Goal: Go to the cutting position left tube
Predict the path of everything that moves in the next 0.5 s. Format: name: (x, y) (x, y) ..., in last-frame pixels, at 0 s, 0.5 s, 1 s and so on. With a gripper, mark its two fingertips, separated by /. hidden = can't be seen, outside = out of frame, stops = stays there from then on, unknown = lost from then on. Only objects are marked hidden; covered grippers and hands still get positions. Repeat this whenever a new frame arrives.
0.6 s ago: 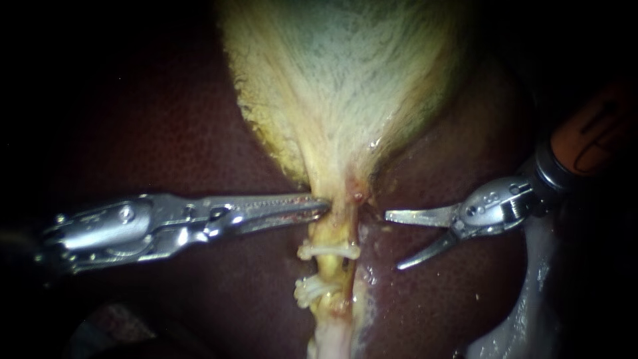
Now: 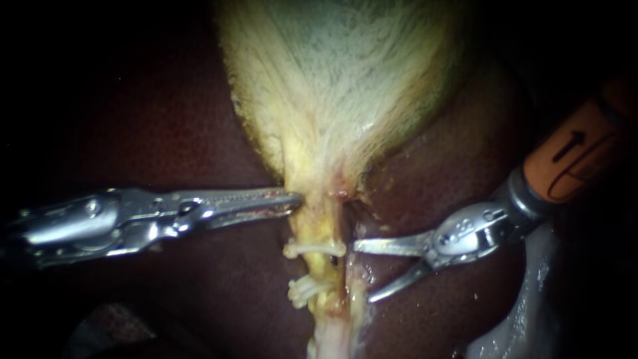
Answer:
left gripper: (303, 196)/(300, 205) (283, 198)/(280, 208)
right gripper: (354, 245)/(369, 300) (323, 257)/(335, 309)

